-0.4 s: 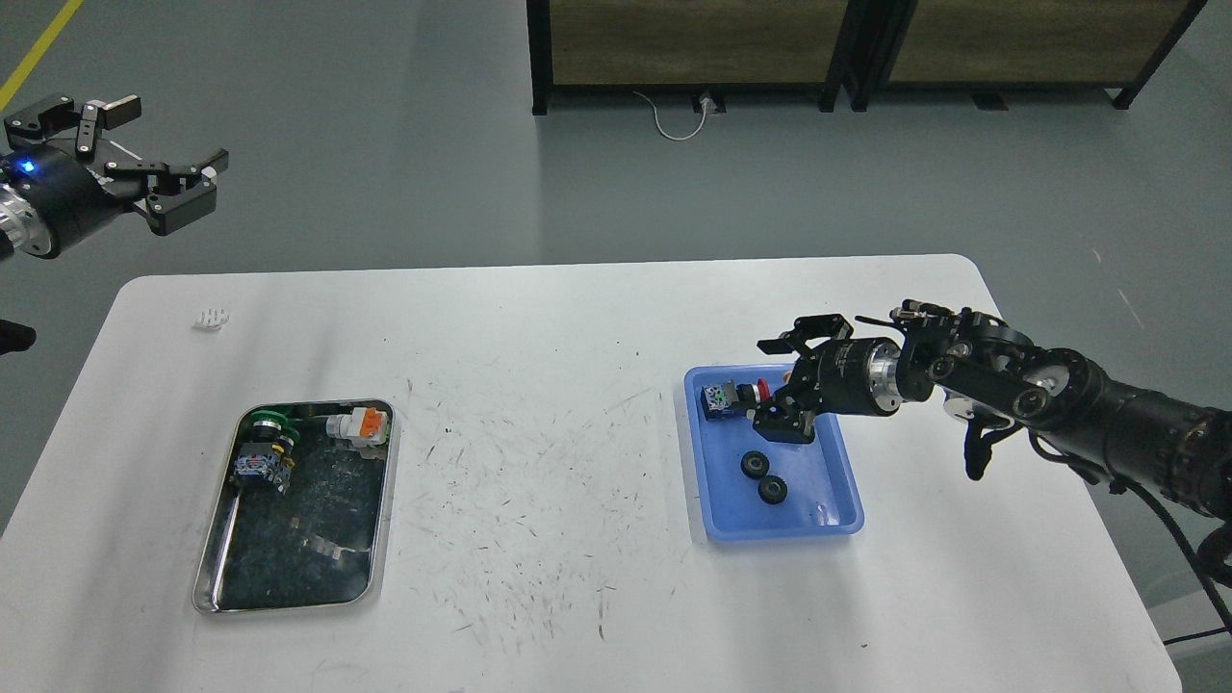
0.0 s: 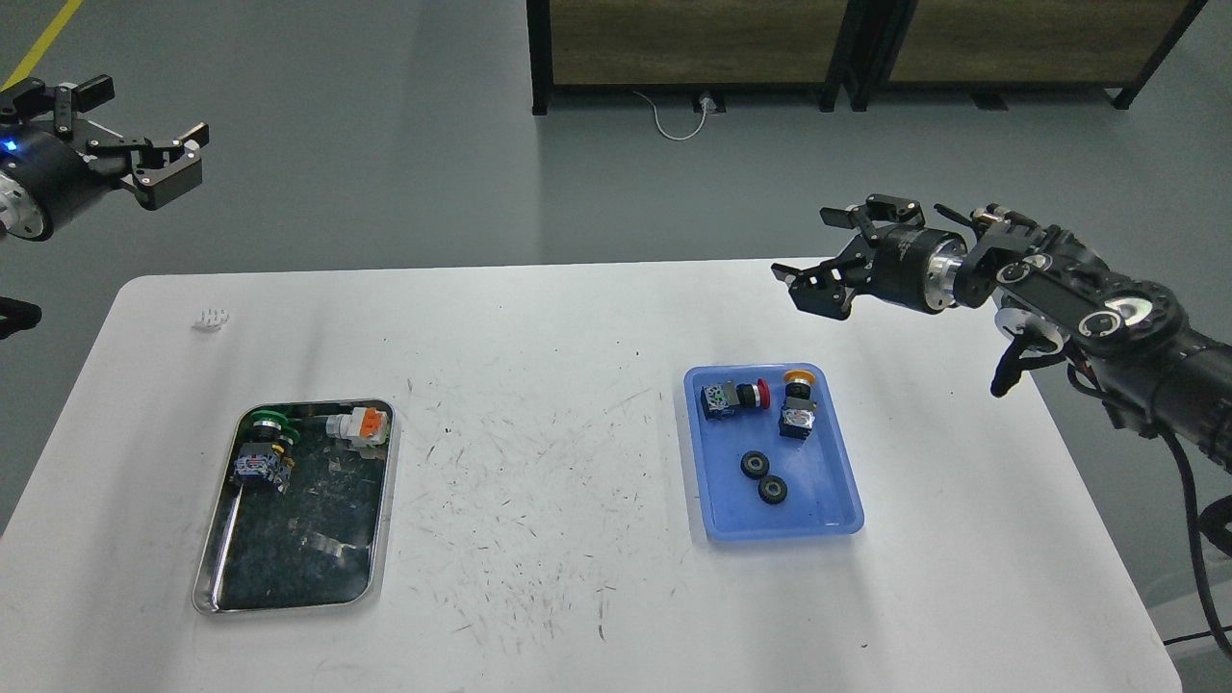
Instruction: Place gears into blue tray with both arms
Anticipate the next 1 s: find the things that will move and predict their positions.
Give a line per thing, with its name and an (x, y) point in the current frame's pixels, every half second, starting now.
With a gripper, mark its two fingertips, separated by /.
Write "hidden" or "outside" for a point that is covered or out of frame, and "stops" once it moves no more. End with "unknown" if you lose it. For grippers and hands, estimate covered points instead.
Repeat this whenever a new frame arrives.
robot's left gripper: (160, 71)/(162, 148) (143, 24)/(171, 110) (151, 6)/(194, 100)
robot's right gripper: (818, 171)/(840, 227) outside/(1058, 83) outside/(1195, 48)

